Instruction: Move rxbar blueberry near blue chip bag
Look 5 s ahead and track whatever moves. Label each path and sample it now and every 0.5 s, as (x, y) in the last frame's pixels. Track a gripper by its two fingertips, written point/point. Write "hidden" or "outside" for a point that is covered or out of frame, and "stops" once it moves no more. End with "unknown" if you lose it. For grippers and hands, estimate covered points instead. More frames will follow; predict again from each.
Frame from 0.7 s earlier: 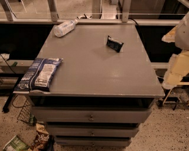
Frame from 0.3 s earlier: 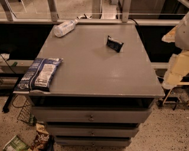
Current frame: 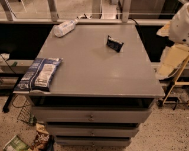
dark blue rxbar blueberry bar: (115, 44) (115, 44) (115, 44) (115, 44) (115, 44) (115, 44) (114, 42) (111, 37) (100, 32) (88, 33) (75, 43)
robot gripper with yellow fingers: (160, 77)/(158, 33) (139, 59)/(142, 23) (122, 50)/(128, 19) (106, 45)/(114, 20) (103, 45)/(111, 23) (106, 46)/(114, 32) (110, 44)/(114, 37) (108, 39)/(111, 35) (98, 34)/(100, 30) (86, 36)/(87, 31) (74, 46)/(75, 41)

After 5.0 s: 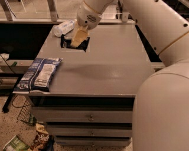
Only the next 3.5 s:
dark blue rxbar blueberry bar: (75, 43) (70, 49) (69, 55) (69, 61) (70, 68) stops
robot gripper with yellow fingers: (74, 46)/(75, 41) (69, 52)/(70, 46) (68, 56)/(67, 45) (68, 59)/(66, 41) (68, 62)/(64, 37) (78, 62)/(75, 35) (88, 61)/(85, 33) (95, 61)/(92, 32)

